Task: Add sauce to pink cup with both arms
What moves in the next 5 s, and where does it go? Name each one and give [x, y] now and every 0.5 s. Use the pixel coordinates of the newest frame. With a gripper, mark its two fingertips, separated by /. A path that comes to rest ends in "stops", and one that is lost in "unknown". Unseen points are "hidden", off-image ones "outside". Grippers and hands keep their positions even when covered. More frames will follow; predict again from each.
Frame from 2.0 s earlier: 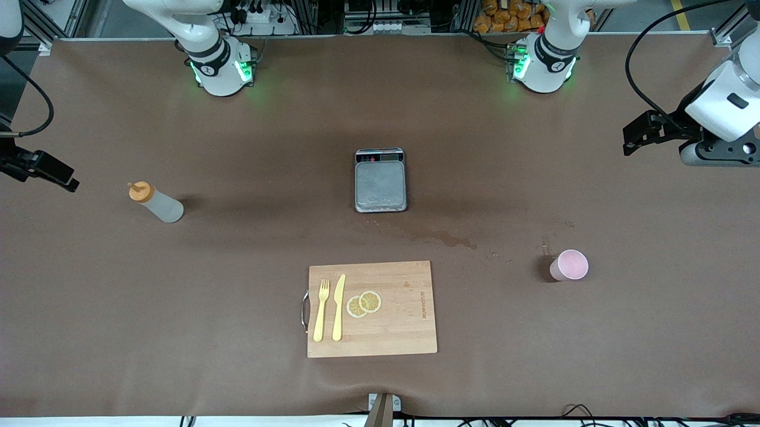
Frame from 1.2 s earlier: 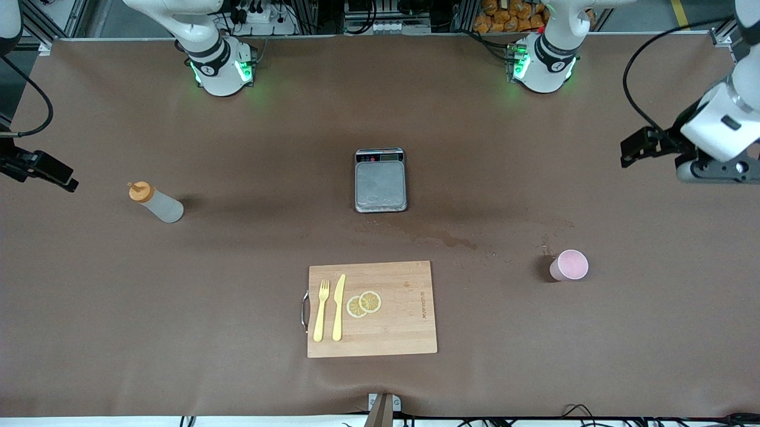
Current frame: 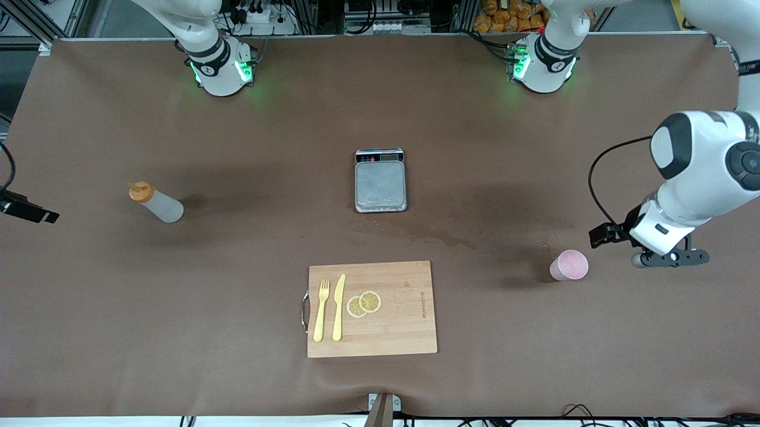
pink cup: [569, 266] [569, 266] [569, 266] [569, 264] [567, 262] [551, 256] [490, 223] [422, 194] [385, 183] [379, 186] [379, 186]
robot's left gripper: [594, 244]/[631, 242] [583, 258]/[617, 256] [582, 259]/[610, 257] [580, 259]/[598, 258] [584, 260]/[586, 260] [569, 253]/[570, 253] [505, 221]/[507, 221] [432, 187]/[433, 187] [397, 175]/[398, 174] [392, 179]/[393, 178] [390, 180]/[394, 178]
robot's right gripper: [24, 202]/[54, 218] [44, 195]/[60, 215] [76, 185]/[87, 210] [109, 185]/[116, 211] [130, 187]/[135, 214] [139, 185]/[145, 212] [151, 184]/[158, 211] [162, 185]/[168, 211] [165, 186]/[169, 203] [161, 189]/[165, 201] [157, 192]/[162, 206]

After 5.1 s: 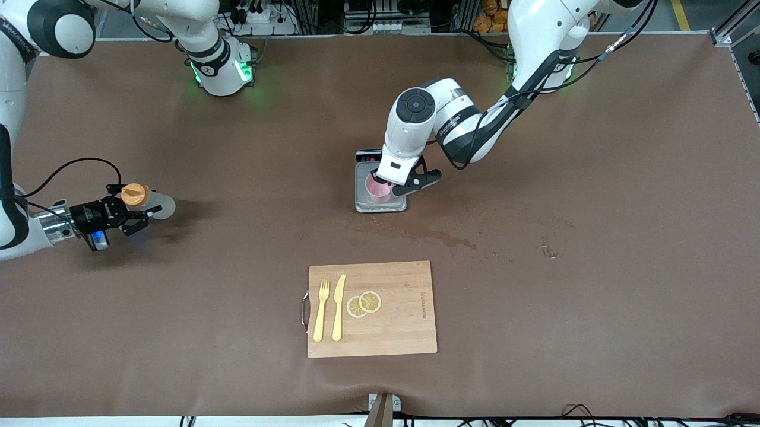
sauce bottle with orange cap: [148, 202] [167, 198] [185, 194] [215, 189] [249, 183] [279, 176] hidden hidden hidden [323, 168] [323, 168]
robot's left gripper: [389, 181]/[396, 178] [395, 189]/[425, 174] [470, 217]/[508, 202] [551, 221]/[593, 211] [583, 203]/[629, 197] [610, 187]/[659, 186] [617, 172]/[667, 171] [622, 168]/[670, 166] stops
robot's right gripper: [156, 192]/[162, 206] [162, 190]/[169, 205] [187, 183]/[195, 199] [221, 175]/[228, 192] [252, 168]/[257, 185] [278, 161]/[280, 178] [296, 161]/[295, 178] [307, 159]/[304, 176] stops

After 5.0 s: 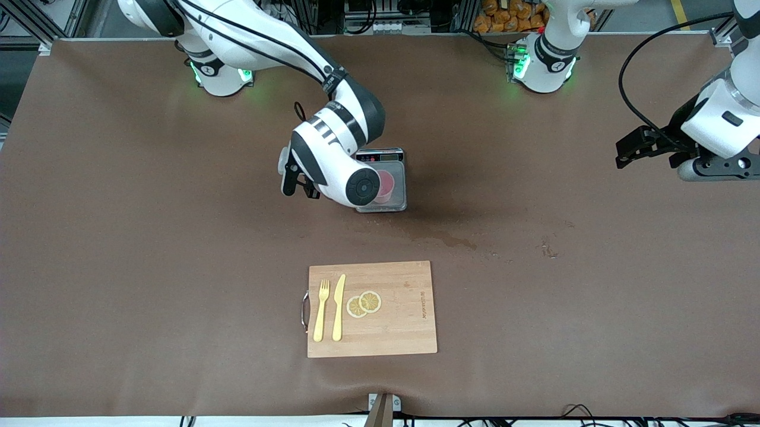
sauce bottle with orange cap: [323, 168] [311, 175] [278, 179] [245, 178] [213, 177] [178, 177] [147, 176] [140, 179] [144, 185] [149, 191] [156, 196]
robot's right gripper: [308, 158]/[305, 172] [301, 164]/[298, 178] [277, 168]/[277, 184] [243, 168]/[247, 186] [208, 164]/[217, 183] [178, 165]/[190, 184] [146, 164]/[159, 182] [132, 165]/[144, 181] [135, 172]/[146, 186] [148, 181]/[157, 193] [162, 186]/[169, 198]

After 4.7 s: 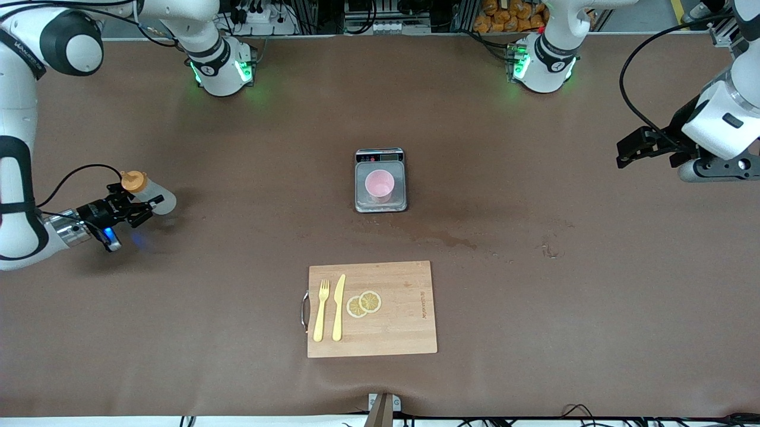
robot's left gripper: [621, 164]/[669, 162] [623, 164]/[672, 162] [633, 165]/[682, 163] [634, 157]/[683, 156] [636, 152]/[686, 150] stops
robot's right gripper: [154, 184]/[162, 196] [163, 187]/[171, 199] [160, 186]/[171, 202] [132, 181]/[148, 205] [99, 177]/[117, 206] [70, 166]/[91, 196] [38, 167]/[66, 195] [61, 178]/[90, 200] [44, 177]/[83, 194] [36, 178]/[79, 193] [36, 184]/[79, 197]

